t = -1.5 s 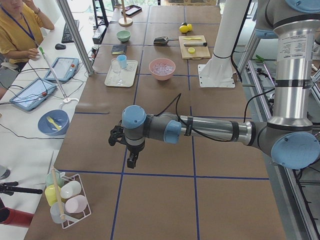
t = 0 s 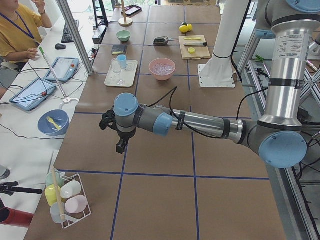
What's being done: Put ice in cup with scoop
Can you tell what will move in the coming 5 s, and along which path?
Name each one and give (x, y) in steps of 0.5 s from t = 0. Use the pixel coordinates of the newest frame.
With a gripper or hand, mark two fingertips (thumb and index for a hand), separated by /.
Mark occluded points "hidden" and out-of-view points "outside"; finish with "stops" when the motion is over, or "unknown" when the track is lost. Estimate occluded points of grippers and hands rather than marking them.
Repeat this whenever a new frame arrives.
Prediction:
hand on the right: (34, 2)/(32, 0) (40, 9)/(43, 9) (39, 25)/(42, 26) (37, 41)/(39, 44) (37, 43)/(38, 45) (37, 43)/(38, 45) (37, 43)/(38, 46) outside outside outside outside
robot's left gripper: (122, 150)/(130, 135) (117, 142)/(127, 128) (121, 117)/(134, 108) (137, 94)/(150, 90) (148, 85)/(160, 83) (150, 84)/(162, 84) stops
robot's right gripper: (158, 4)/outside (159, 5)/(157, 1) (158, 7)/(156, 3) (157, 8)/(156, 4) (158, 11)/(156, 7) (159, 17)/(158, 13) (166, 28)/(166, 24) (173, 36)/(174, 32) (176, 40)/(176, 36) (177, 42)/(177, 38) (178, 42)/(178, 40)

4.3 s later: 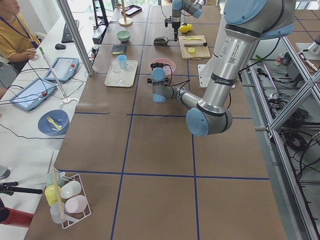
metal scoop: (163, 41) (162, 40) (161, 39) (161, 39) (161, 40) (162, 42) (163, 45) (165, 49) (167, 52) (167, 55) (167, 57)
robot's right gripper: (177, 41)/(177, 38) (178, 42)/(177, 40) (177, 41)/(177, 40) (175, 39)/(174, 38) (175, 37)/(173, 36) (175, 39)/(174, 37) (178, 39)/(176, 38) (179, 40)/(177, 39) (179, 40)/(177, 39) (180, 42)/(177, 41) (178, 45)/(176, 44)

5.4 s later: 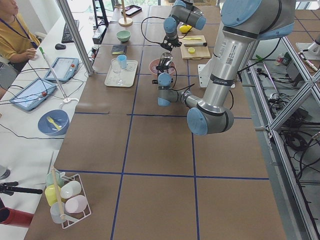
metal scoop: (166, 59) (166, 61) (166, 61) (166, 61) (166, 61) (160, 56) (152, 49) (144, 44) (137, 44) (130, 44) (130, 44)
robot's right gripper: (177, 47)/(174, 45) (176, 50)/(174, 49) (176, 52)/(174, 51) (176, 55)/(174, 54) (176, 55)/(174, 54) (175, 52)/(172, 51) (169, 45)/(167, 44) (158, 39)/(157, 37) (149, 37)/(147, 35) (145, 36)/(144, 35) (145, 33)/(143, 32)

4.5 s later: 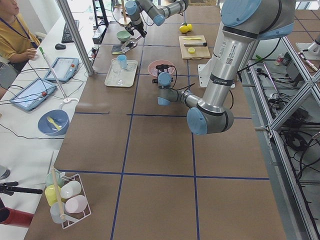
metal scoop: (130, 44) (130, 44) (129, 41) (127, 37) (125, 32) (130, 26) (141, 22) (152, 25) (156, 30) (159, 35) (162, 39)
robot's right gripper: (146, 36)/(144, 35) (145, 33)/(143, 32) (145, 32)/(143, 31) (143, 31)/(142, 29) (141, 26)/(140, 25) (147, 22)/(147, 21) (161, 20)/(161, 19) (170, 26)/(170, 24) (173, 33)/(173, 31) (176, 38)/(176, 36) (176, 41)/(176, 39)

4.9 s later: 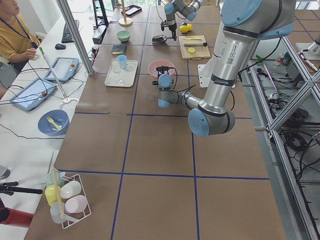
robot's left gripper: (156, 83)/(167, 82) (156, 83)/(168, 82) (156, 82)/(168, 82) (156, 83)/(167, 83) (151, 87)/(163, 86) (141, 98)/(152, 96) (123, 112)/(134, 104) (114, 141)/(122, 128) (127, 173)/(131, 155) (133, 179)/(136, 161) (133, 179)/(138, 161)
robot's right gripper: (176, 40)/(176, 39) (175, 42)/(175, 36) (165, 32)/(164, 26) (162, 13)/(160, 8) (171, 2)/outside stops

